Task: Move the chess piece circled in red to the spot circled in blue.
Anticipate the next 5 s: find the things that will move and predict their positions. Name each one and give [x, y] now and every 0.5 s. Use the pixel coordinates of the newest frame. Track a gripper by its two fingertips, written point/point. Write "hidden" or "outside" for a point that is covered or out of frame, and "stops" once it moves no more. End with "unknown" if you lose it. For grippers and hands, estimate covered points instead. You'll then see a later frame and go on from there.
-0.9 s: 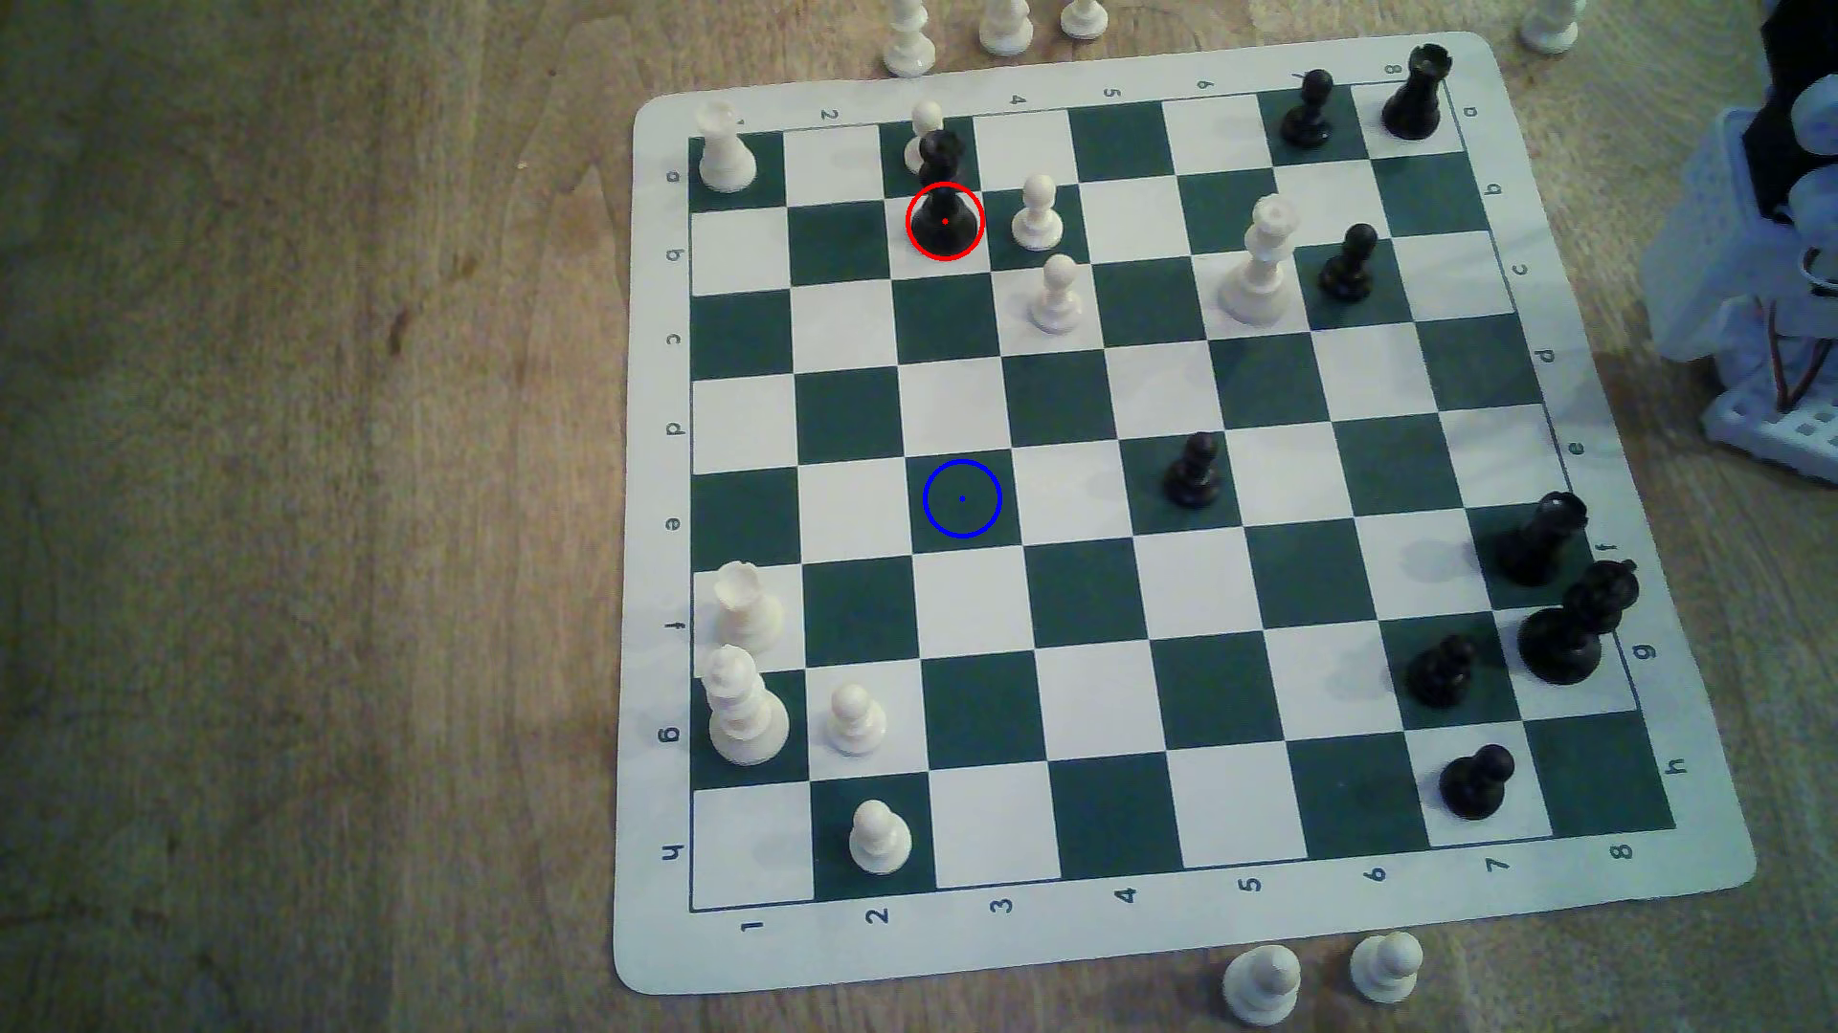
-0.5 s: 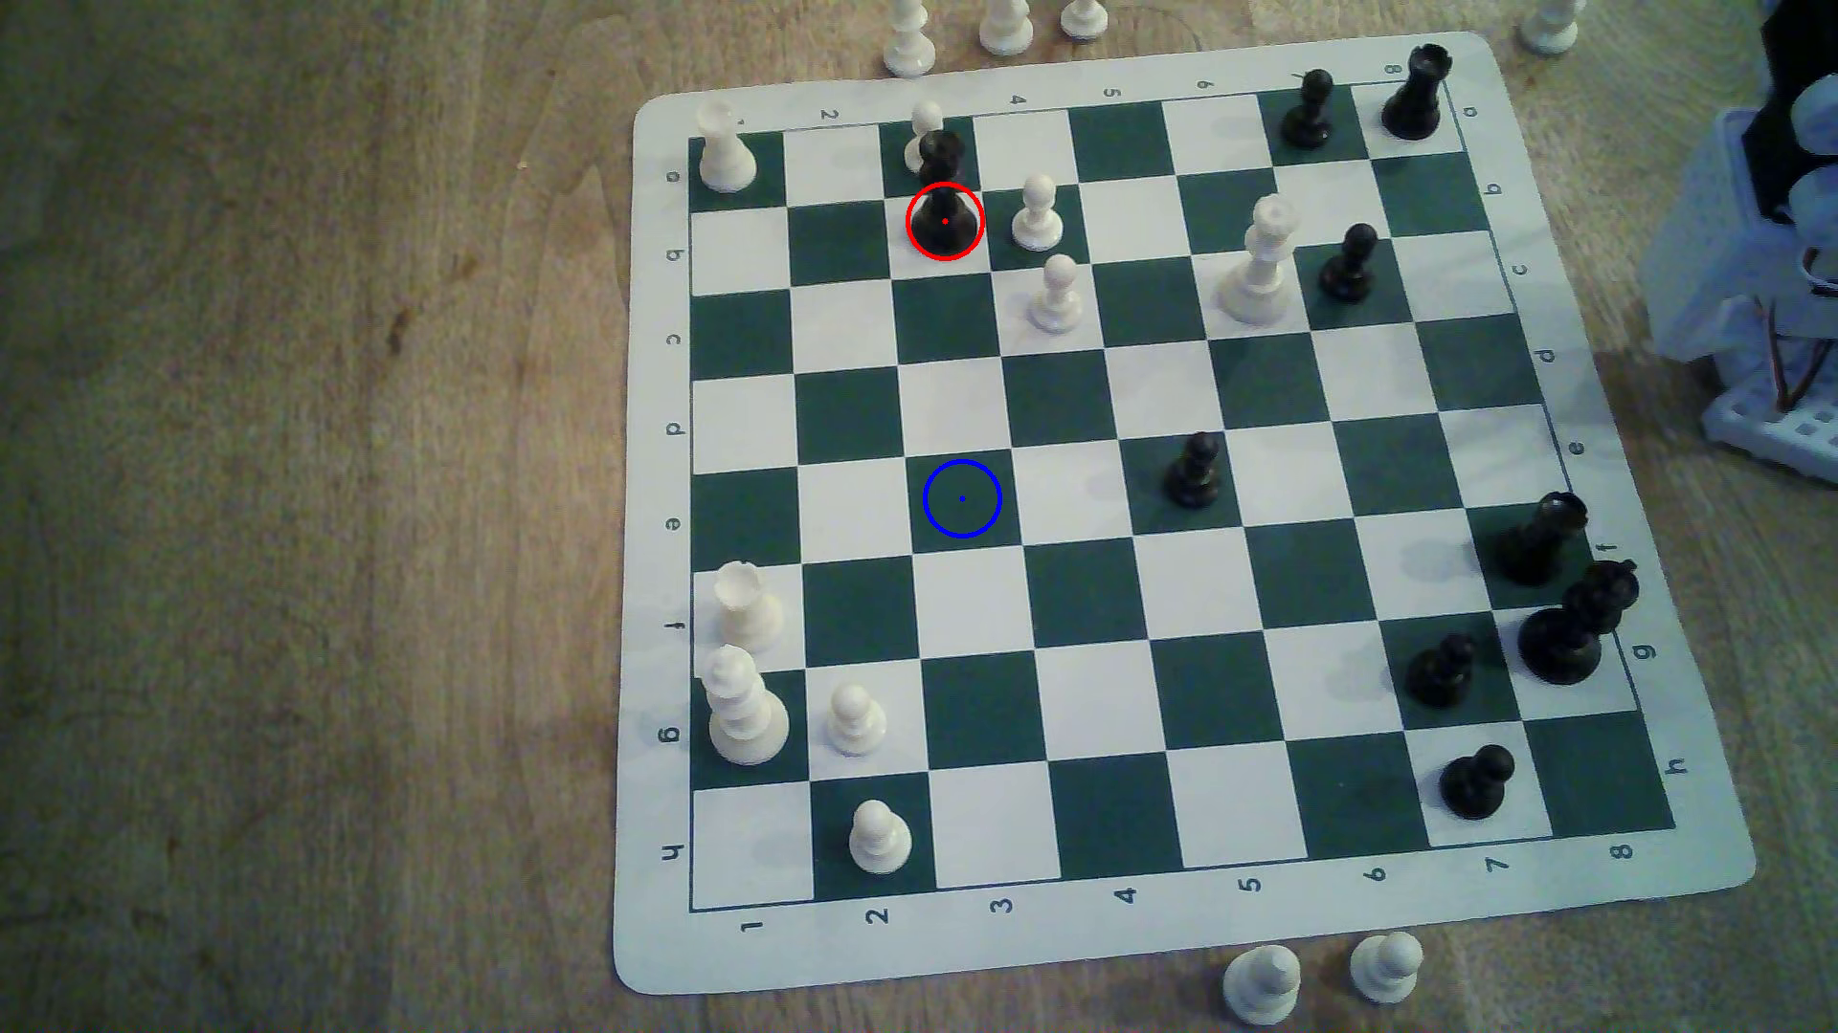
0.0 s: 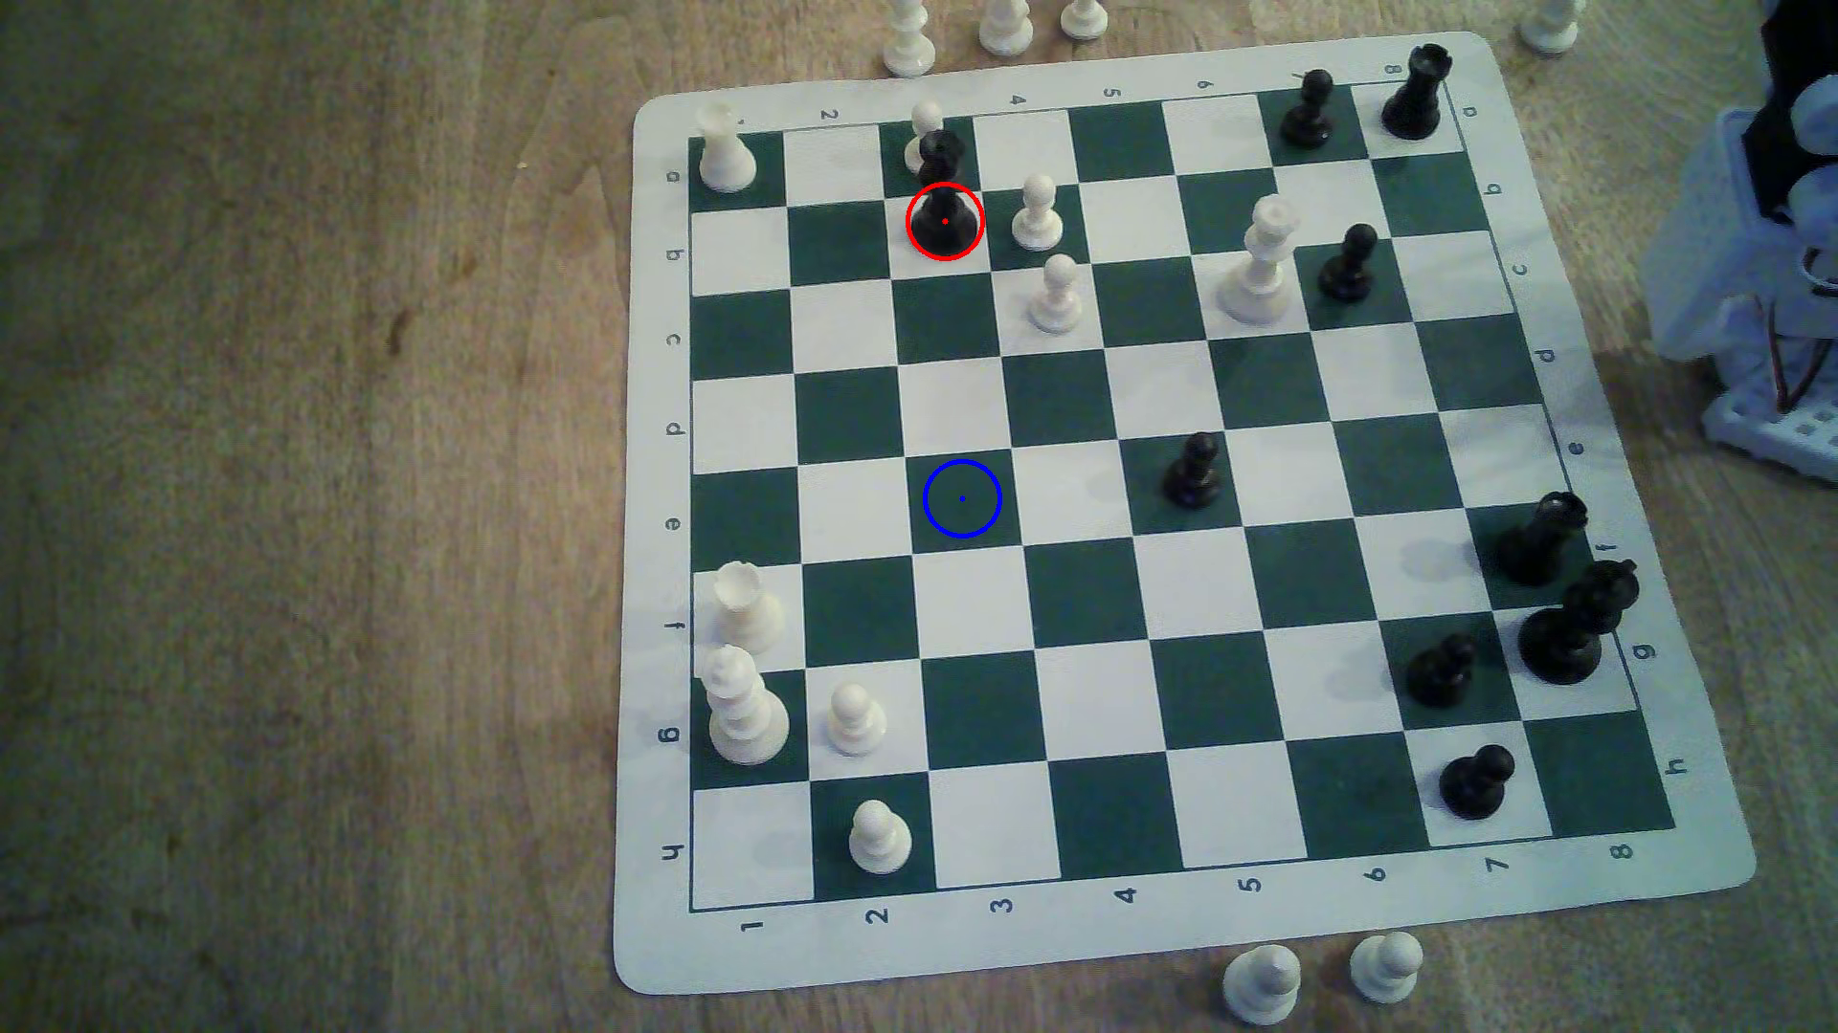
black chess queen: [942, 195] [942, 195] [942, 195] [942, 195] [942, 195] [942, 195] [942, 195] [942, 195] [942, 195] [951, 230] [965, 287]
gripper: outside outside outside outside [1074, 93]/[1079, 17] [1004, 208]/[1013, 165] [940, 183]/[957, 127] [917, 210]/[933, 155] [915, 186]/[926, 147] [918, 185]/[923, 170] [903, 226]/[909, 211]

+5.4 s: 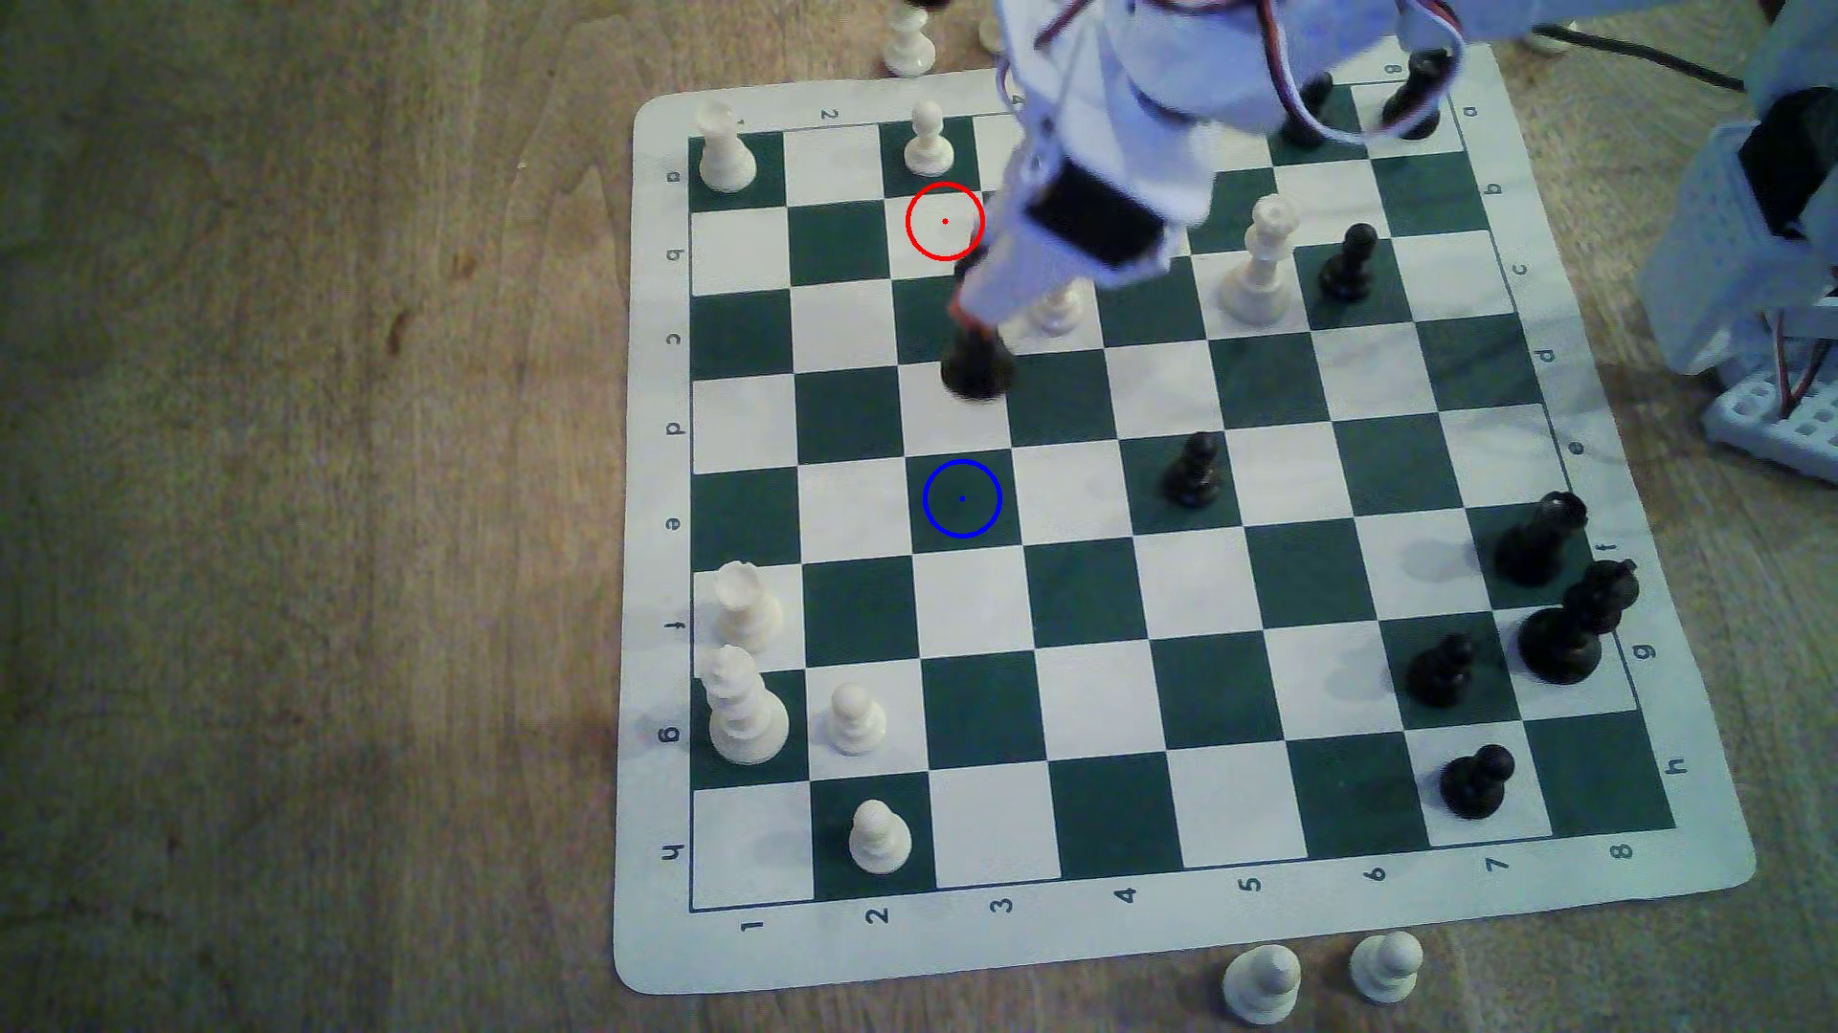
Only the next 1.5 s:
black chess queen: [976, 333] [989, 444] [975, 474] [962, 470]
gripper: [957, 350]/[959, 332] [988, 477]/[986, 458] [947, 480]/[945, 462] [950, 489]/[948, 471]

